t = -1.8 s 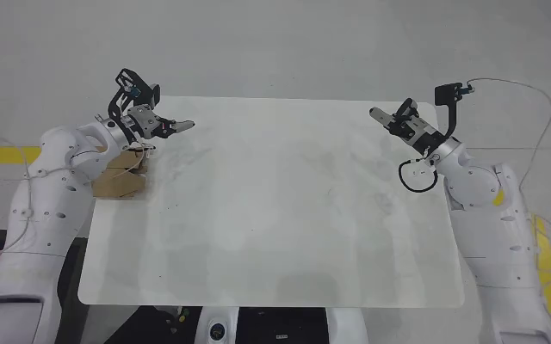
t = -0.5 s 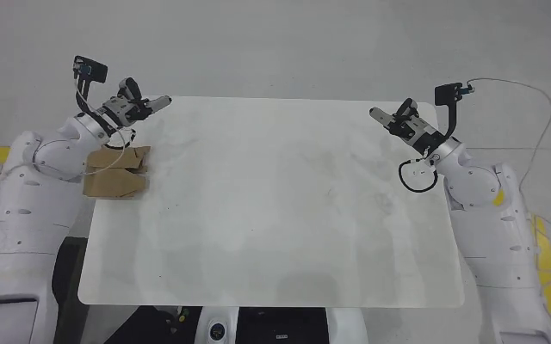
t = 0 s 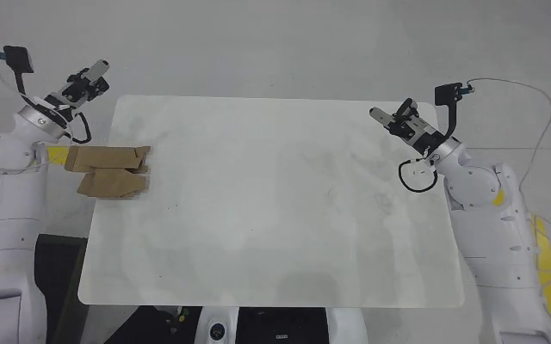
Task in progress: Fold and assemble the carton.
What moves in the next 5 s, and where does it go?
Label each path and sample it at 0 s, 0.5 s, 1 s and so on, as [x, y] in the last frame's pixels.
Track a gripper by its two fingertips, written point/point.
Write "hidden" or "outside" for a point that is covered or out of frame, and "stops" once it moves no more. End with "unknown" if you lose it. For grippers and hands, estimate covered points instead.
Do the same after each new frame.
brown cardboard carton: [110, 170] [110, 170] [110, 170] [110, 170] [110, 170] [111, 170] [104, 154] [102, 122] [146, 111] [207, 137] [239, 165]
robot's left gripper: [99, 77]/[103, 63] [57, 97]/[44, 74] [34, 136]/[20, 110] [34, 179]/[24, 150] [68, 189]/[61, 161] [79, 174]/[72, 152] [78, 152]/[78, 152] [59, 108]/[59, 108] [115, 84]/[115, 84] [195, 108]/[195, 108] [234, 129]/[234, 129]

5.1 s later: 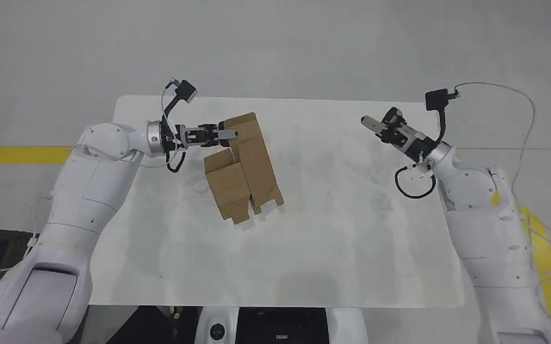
brown cardboard carton: [244, 170] [250, 181] [254, 188] [257, 193] [258, 183] [264, 158] [272, 139] [277, 134] [280, 134] [271, 130] [271, 163]
robot's left gripper: [237, 133]/[237, 133] [245, 142]/[245, 142] [252, 150]/[252, 150] [255, 152]/[255, 152] [246, 136]/[243, 135] [226, 132]/[221, 125] [236, 147]/[231, 138] [245, 155]/[241, 142] [252, 149]/[252, 149] [243, 143]/[243, 143] [237, 164]/[237, 164]
robot's right gripper: [362, 121]/[381, 113] [313, 147]/[315, 138] [285, 166]/[280, 158] [268, 170]/[267, 167] [266, 166]/[266, 166] [285, 133]/[285, 133] [291, 118]/[291, 118] [297, 116]/[297, 116] [299, 117]/[299, 117] [315, 114]/[313, 124] [337, 137]/[328, 143]

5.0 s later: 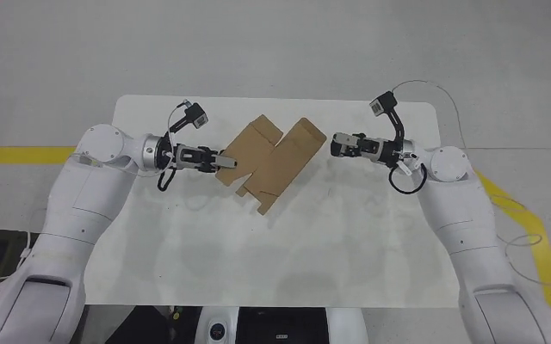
brown cardboard carton: [271, 163] [272, 184] [273, 195] [273, 201] [272, 203] [272, 204] [275, 191] [287, 169] [284, 150] [280, 157] [277, 158]
robot's left gripper: [237, 164]/[237, 164] [238, 183]/[238, 183] [240, 197]/[240, 197] [240, 199]/[240, 199] [240, 200]/[240, 200] [240, 200]/[240, 200] [235, 189]/[235, 189] [221, 160]/[219, 153] [236, 151]/[239, 139] [242, 147]/[240, 129] [237, 142]/[231, 124]
robot's right gripper: [337, 137]/[328, 143] [327, 156]/[319, 157] [322, 166]/[314, 167] [314, 182]/[306, 184] [308, 192]/[300, 192] [298, 196]/[297, 196] [299, 191]/[299, 191] [314, 168]/[314, 168] [308, 152]/[308, 152] [304, 159]/[304, 159] [301, 162]/[301, 162]

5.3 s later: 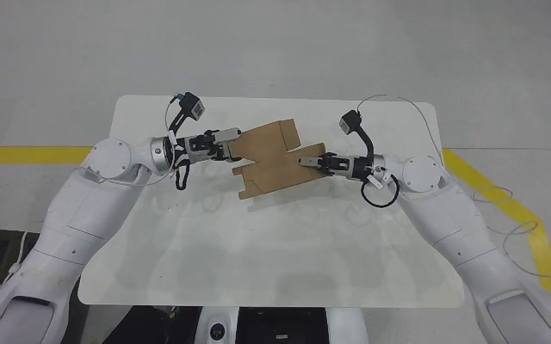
brown cardboard carton: [275, 159] [275, 160] [274, 162] [273, 163] [272, 161] [266, 160] [257, 167] [258, 173] [261, 174] stops
robot's left gripper: [241, 149]/[237, 131] [244, 149]/[245, 137] [245, 150]/[247, 145] [244, 149]/[245, 146] [246, 150]/[246, 150] [242, 144]/[242, 143] [245, 156]/[245, 156] [245, 164]/[245, 164] [245, 165]/[245, 165] [244, 163]/[244, 163] [247, 171]/[247, 171]
robot's right gripper: [299, 161]/[299, 161] [296, 163]/[296, 163] [296, 164]/[296, 164] [295, 164]/[295, 164] [295, 164]/[295, 164] [315, 158]/[319, 162] [306, 159]/[293, 154] [288, 163]/[276, 160] [272, 166]/[263, 165] [274, 168]/[268, 167] [265, 170]/[262, 169]

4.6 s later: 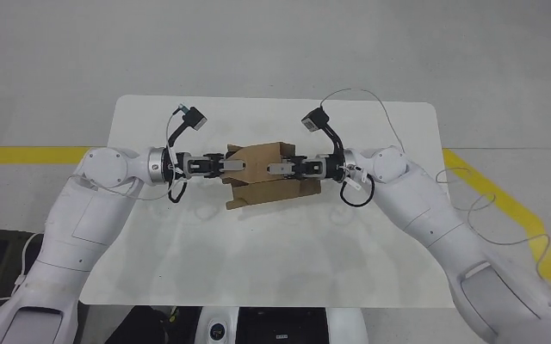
brown cardboard carton: [264, 175] [262, 176] [267, 174] [270, 171] [271, 164] [271, 161] [270, 162] [267, 164] [264, 168] [263, 169] [267, 170]
robot's left gripper: [245, 164]/[245, 164] [247, 172]/[247, 172] [245, 172]/[245, 172] [236, 160]/[228, 154] [241, 157]/[223, 140] [244, 157]/[229, 142] [244, 156]/[230, 140] [252, 163]/[234, 147] [252, 165]/[240, 148] [253, 167]/[243, 151] [249, 158]/[233, 138]
robot's right gripper: [270, 169]/[266, 168] [264, 170]/[262, 169] [264, 170]/[264, 170] [269, 163]/[269, 163] [268, 157]/[268, 157] [269, 153]/[269, 153] [268, 154]/[268, 154] [263, 157]/[263, 157] [260, 161]/[260, 161] [257, 162]/[257, 162] [262, 163]/[262, 163]

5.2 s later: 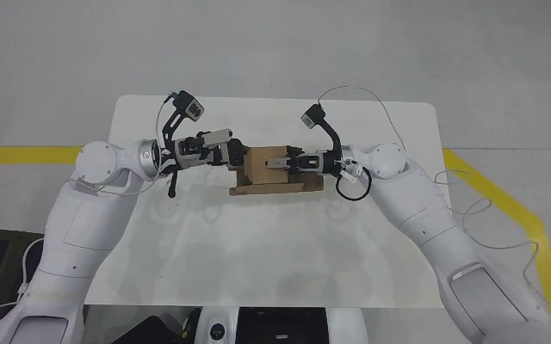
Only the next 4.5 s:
brown cardboard carton: [270, 171] [273, 182] [271, 181] [276, 170] [277, 158] [276, 152] [280, 152] [285, 148] stops
robot's left gripper: [244, 153]/[228, 132] [241, 160]/[233, 142] [242, 159]/[234, 141] [238, 164]/[235, 150] [252, 169]/[249, 157] [261, 179]/[258, 168] [248, 169]/[246, 156] [238, 171]/[240, 159] [232, 175]/[240, 166] [234, 179]/[246, 171]
robot's right gripper: [266, 163]/[266, 163] [269, 178]/[269, 178] [269, 172]/[269, 172] [276, 157]/[276, 157] [274, 145]/[274, 145] [270, 142]/[270, 142] [276, 142]/[276, 143] [280, 139]/[280, 139] [289, 131]/[288, 131] [287, 131]/[286, 131]

